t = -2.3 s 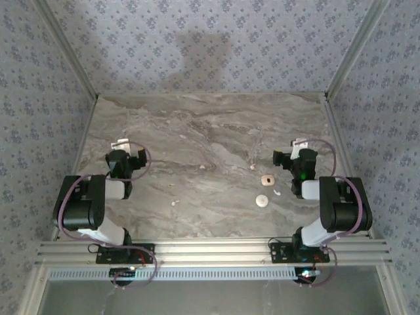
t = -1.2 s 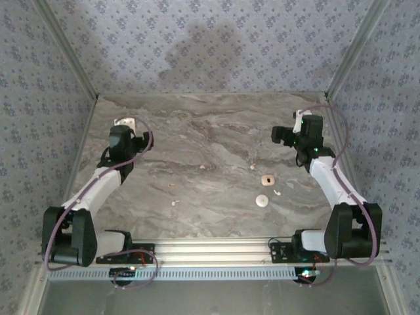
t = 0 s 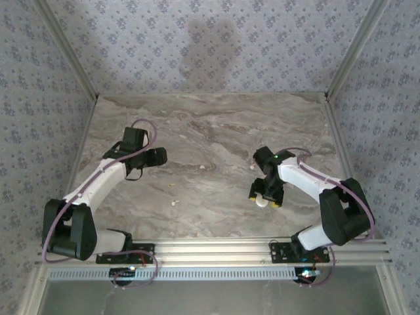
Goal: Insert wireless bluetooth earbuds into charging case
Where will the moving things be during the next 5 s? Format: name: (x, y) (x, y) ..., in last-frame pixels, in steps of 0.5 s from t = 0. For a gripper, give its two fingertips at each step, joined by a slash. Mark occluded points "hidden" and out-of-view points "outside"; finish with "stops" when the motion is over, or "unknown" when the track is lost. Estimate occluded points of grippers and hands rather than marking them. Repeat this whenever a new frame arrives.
round white charging case: (262, 201) (262, 201) (262, 200) (254, 186) (240, 170) (221, 157) (211, 157) (205, 157) (205, 156) (210, 159) (212, 167)
robot's left gripper: (144, 159)/(162, 156) (144, 159)/(162, 156) (148, 158)/(164, 157) (165, 153)/(178, 156) (181, 151)/(192, 158) (196, 156)/(204, 166) (200, 153)/(208, 162) (201, 152)/(208, 159) (206, 154)/(208, 158) (207, 159)/(209, 162) (210, 169)/(210, 173)
robot's right gripper: (255, 200)/(271, 205) (255, 202)/(269, 206) (257, 200)/(267, 203) (249, 183)/(258, 188) (236, 165)/(243, 171) (219, 154)/(224, 159) (207, 156)/(212, 161) (204, 155)/(208, 160) (205, 153)/(211, 160) (231, 152)/(240, 148) (223, 175)/(224, 160)

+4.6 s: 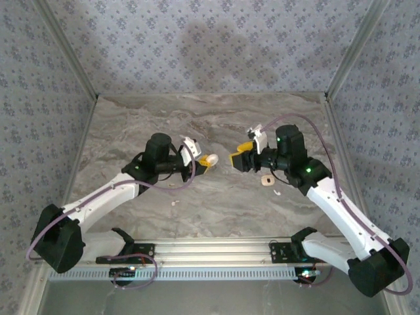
round white charging case: (212, 160) (212, 168) (212, 172) (211, 172) (214, 172) (217, 171) (216, 171) (219, 168) (214, 168) stops
robot's left gripper: (209, 160)/(210, 164) (210, 169)/(210, 173) (210, 171)/(210, 175) (210, 172)/(210, 176) (208, 164)/(210, 176) (207, 160)/(210, 172) (207, 160)/(209, 172) (206, 163)/(208, 175) (209, 164)/(211, 175) stops
robot's right gripper: (230, 157)/(238, 150) (221, 177)/(221, 163) (216, 176)/(215, 167) (214, 175)/(214, 168) (219, 173)/(219, 169) (221, 171)/(221, 167) (220, 170)/(220, 166) (222, 168)/(222, 163) (217, 168)/(217, 164) stops

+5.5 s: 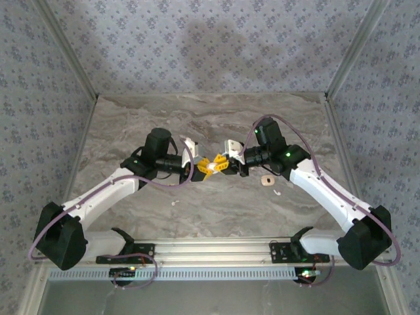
round white charging case: (213, 167) (213, 167) (211, 165) (200, 157) (169, 145) (159, 142) (157, 142) (156, 142) (161, 145) (167, 149) (177, 151)
robot's left gripper: (212, 167)/(212, 172) (211, 168)/(212, 173) (211, 169)/(211, 173) (199, 158)/(200, 162) (168, 146)/(171, 148) (159, 145)/(161, 146) (157, 145)/(160, 146) (157, 145)/(160, 146) (157, 145)/(160, 146) (167, 152)/(170, 153) (177, 153)/(179, 155)
robot's right gripper: (215, 168)/(215, 163) (215, 168)/(215, 159) (217, 158)/(219, 148) (219, 153)/(223, 143) (200, 187)/(200, 176) (181, 195)/(179, 185) (174, 204)/(171, 195) (174, 206)/(171, 199) (174, 204)/(173, 200) (203, 196)/(204, 192) (232, 198)/(239, 194)

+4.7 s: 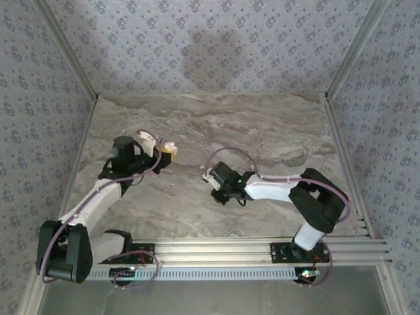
round white charging case: (170, 149) (180, 152) (180, 152) (180, 152) (180, 152) (180, 152) (184, 154) (188, 157) (198, 161) (205, 161) (211, 161)
robot's left gripper: (170, 152)/(173, 153) (180, 155)/(183, 157) (180, 155)/(183, 157) (180, 155)/(183, 156) (180, 155)/(183, 156) (180, 155)/(183, 157) (180, 155)/(183, 157) (188, 160)/(190, 162) (198, 164)/(200, 167) (205, 162)/(206, 165) (211, 164)/(212, 167)
robot's right gripper: (217, 195)/(219, 192) (234, 194)/(245, 191) (236, 187)/(247, 188) (228, 193)/(239, 192) (230, 198)/(239, 197) (232, 200)/(239, 198) (234, 199)/(239, 199) (238, 196)/(243, 196) (242, 176)/(246, 177) (240, 165)/(244, 165) (238, 158)/(241, 157)

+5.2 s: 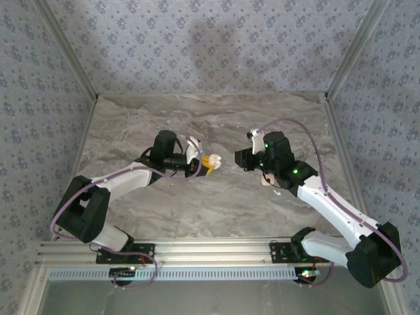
robot's right gripper: (235, 154)/(238, 153) (220, 157)/(224, 155) (216, 156)/(219, 154) (214, 155)/(218, 153) (214, 157)/(218, 154) (213, 157)/(222, 151) (220, 151)/(228, 148) (251, 162)/(259, 165) (273, 189)/(282, 194) stops

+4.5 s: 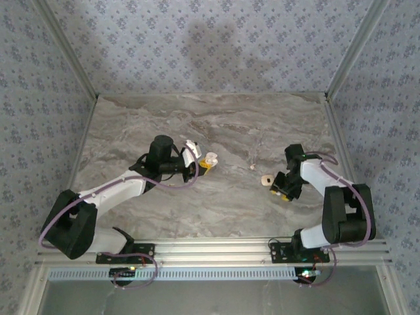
round white charging case: (211, 159) (210, 159) (210, 159) (210, 159) (210, 159) (209, 159) (205, 157) (200, 154) stops
white earbud: (213, 162) (213, 161) (213, 162) (213, 162) (212, 161) (212, 161) (208, 159) (203, 156) stops
white earbud: (277, 192) (277, 192) (274, 186) (274, 186) (274, 186) (270, 189) (258, 194) (244, 198) stops
robot's left gripper: (209, 162)/(211, 165) (208, 161)/(210, 165) (208, 162)/(209, 165) (208, 161)/(209, 165) (208, 161)/(209, 165) (207, 162)/(208, 165) (204, 159)/(206, 162) (198, 156)/(200, 159) stops
robot's right gripper: (275, 193)/(282, 198) (274, 191)/(281, 196) (276, 181)/(282, 185) (277, 181)/(283, 185) (276, 184)/(282, 187) (275, 185)/(279, 188) (259, 194)/(264, 195) (241, 199)/(245, 197) (236, 196)/(243, 191) (247, 192)/(257, 194) (241, 193)/(249, 196)

